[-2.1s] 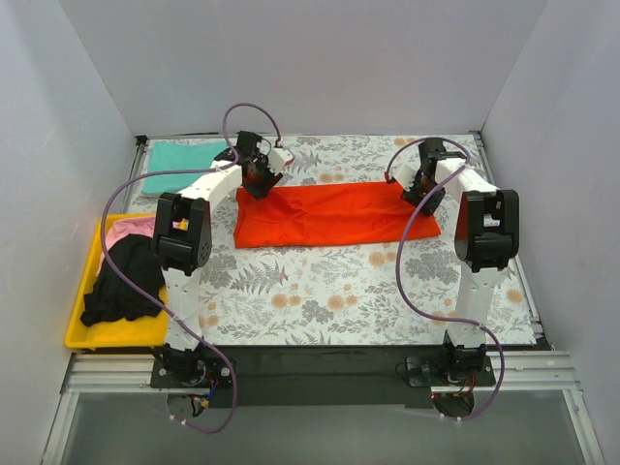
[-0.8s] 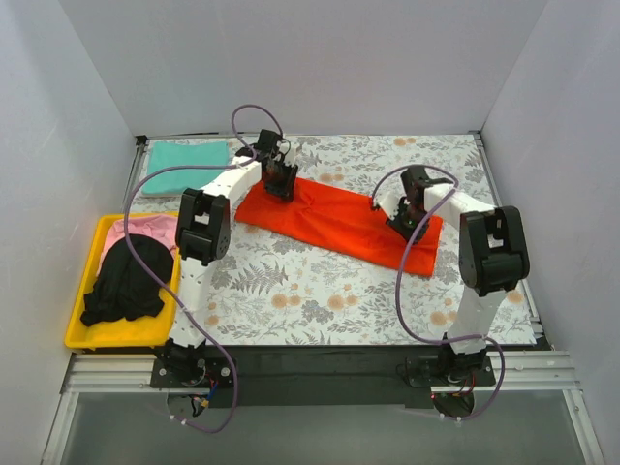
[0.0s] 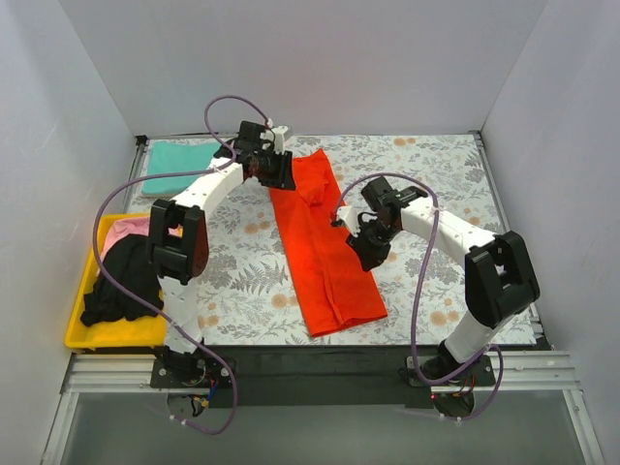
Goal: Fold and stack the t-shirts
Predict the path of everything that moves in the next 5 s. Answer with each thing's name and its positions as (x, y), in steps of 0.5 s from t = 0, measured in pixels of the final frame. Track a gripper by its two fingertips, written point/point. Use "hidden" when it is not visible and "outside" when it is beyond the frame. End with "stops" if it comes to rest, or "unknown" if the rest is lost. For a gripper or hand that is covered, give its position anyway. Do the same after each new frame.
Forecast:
red t-shirt: (323, 243) (323, 232) (320, 223) (319, 222) (319, 222) (319, 222) (319, 222) (318, 221) (318, 220) (319, 218) (319, 214)
robot's left gripper: (288, 187)/(296, 188) (296, 205)/(301, 206) (298, 183)/(310, 183) (272, 177)/(288, 204) (285, 300)/(287, 320) (291, 295)/(292, 313) (293, 293)/(294, 309) (295, 300)/(296, 302) (302, 289)/(302, 291) (293, 237)/(294, 239) (290, 206)/(291, 208)
robot's right gripper: (363, 270)/(364, 268) (353, 289)/(354, 288) (335, 255)/(338, 249) (352, 238)/(358, 200) (364, 303)/(360, 282) (356, 302)/(352, 289) (354, 298)/(351, 291) (352, 293)/(352, 293) (352, 285)/(352, 285) (351, 240)/(351, 240) (344, 213)/(344, 213)

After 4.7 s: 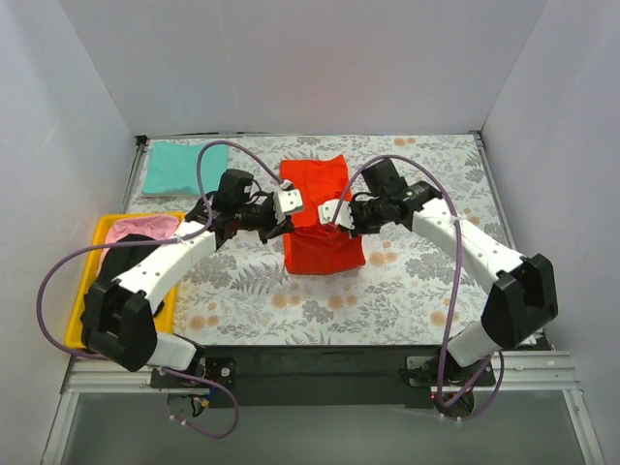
robot's left gripper: (294, 228)/(295, 230) (289, 207)/(290, 209) (291, 209)/(291, 210) (282, 171)/(291, 181) (312, 240)/(324, 238) (299, 260)/(309, 249) (290, 232)/(298, 235) (283, 240)/(287, 256) (292, 247)/(292, 261) (291, 253)/(291, 258) (291, 254)/(291, 258)
robot's right gripper: (348, 227)/(348, 227) (342, 210)/(342, 210) (342, 211)/(342, 211) (339, 182)/(342, 162) (326, 233)/(331, 227) (342, 253)/(347, 254) (351, 234)/(356, 229) (355, 254)/(356, 242) (353, 259)/(353, 247) (352, 259)/(351, 248) (348, 266)/(347, 253)

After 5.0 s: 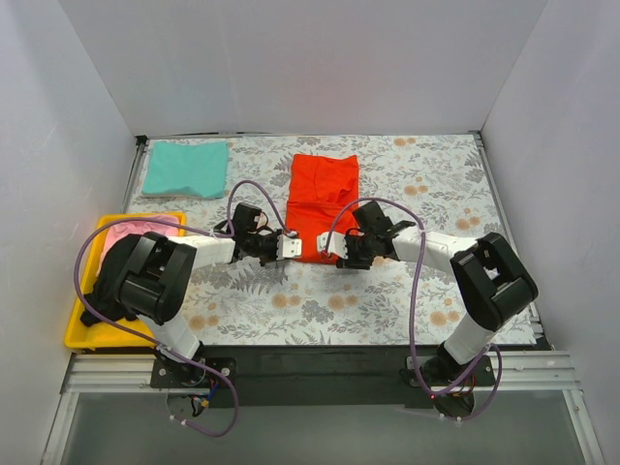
red t-shirt: (323, 209) (323, 210) (315, 225) (312, 278) (308, 287) (305, 294) (303, 297) (303, 297) (303, 297) (303, 294) (301, 290)
robot's left gripper: (291, 254)/(291, 258) (291, 255)/(291, 257) (286, 250)/(286, 252) (280, 266)/(280, 269) (270, 270)/(271, 272) (269, 272)/(270, 273) (272, 247)/(275, 268) (294, 257)/(297, 277) (297, 264)/(299, 276) (296, 267)/(297, 269) (293, 252)/(294, 254)
robot's right gripper: (348, 266)/(347, 253) (348, 257)/(348, 257) (352, 245)/(352, 245) (346, 254)/(346, 254) (329, 254)/(329, 254) (331, 273)/(331, 273) (321, 246)/(321, 243) (307, 247)/(307, 247) (297, 264)/(297, 264) (301, 274)/(301, 274) (302, 275)/(302, 275)

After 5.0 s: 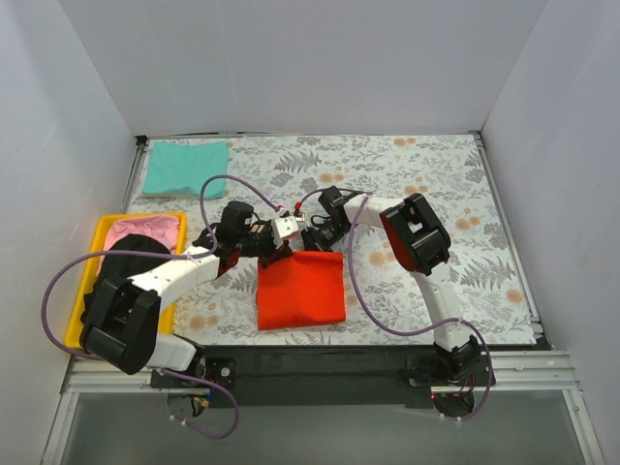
red t-shirt: (301, 290) (302, 288) (302, 288) (302, 288) (303, 283) (305, 261) stops
robot's left gripper: (293, 253)/(293, 255) (291, 258)/(291, 260) (283, 240)/(289, 252) (283, 270)/(294, 272) (286, 279)/(300, 271) (289, 243)/(300, 238) (289, 289)/(299, 278) (285, 287)/(293, 278) (296, 216)/(303, 213) (283, 235)/(288, 229) (248, 212)/(258, 207)
robot's right gripper: (302, 275)/(302, 275) (304, 266)/(304, 266) (307, 228)/(310, 226) (317, 255)/(322, 248) (322, 275)/(330, 275) (323, 239)/(330, 238) (314, 281)/(319, 282) (325, 282)/(331, 284) (316, 213)/(320, 211) (325, 232)/(329, 233) (313, 216)/(319, 207)

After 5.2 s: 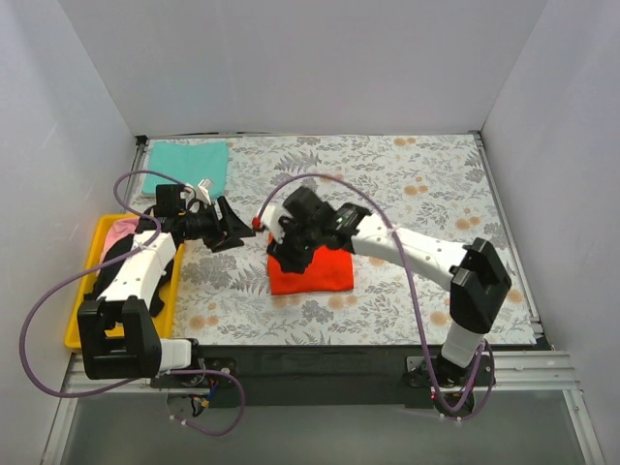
red t-shirt: (310, 259) (310, 259) (311, 257) (314, 251) (309, 254) (309, 254) (294, 237) (259, 195) (224, 155) (214, 158) (204, 160)
robot's left gripper: (243, 241)/(255, 232) (238, 253)/(249, 241) (237, 257)/(248, 244) (246, 264)/(257, 242) (270, 265)/(283, 242) (274, 255)/(283, 240) (279, 226)/(280, 224) (248, 179)/(251, 179) (216, 137)/(219, 137) (202, 134)/(205, 134) (190, 151)/(192, 152)
robot's right gripper: (283, 269)/(287, 256) (278, 305)/(280, 291) (277, 293)/(277, 293) (280, 266)/(280, 266) (275, 267)/(275, 267) (274, 270)/(274, 270) (272, 277)/(277, 260) (318, 234)/(334, 212) (325, 236)/(342, 215) stops

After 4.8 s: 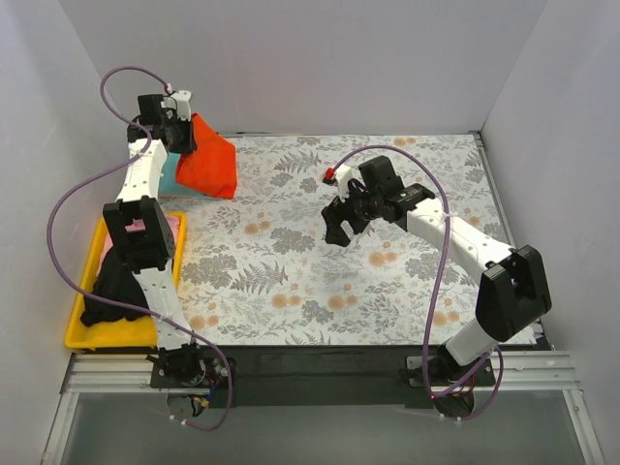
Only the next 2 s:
red t-shirt: (207, 162) (198, 158) (190, 165) (186, 168) (186, 168)
robot's left gripper: (194, 146)/(196, 147) (178, 143)/(180, 144) (168, 157)/(171, 157) (137, 129)/(165, 132) (189, 126)/(218, 128)
robot's right gripper: (326, 239)/(343, 218) (326, 245)/(342, 225) (326, 248)/(342, 228) (341, 232)/(359, 214) (397, 205)/(425, 191)

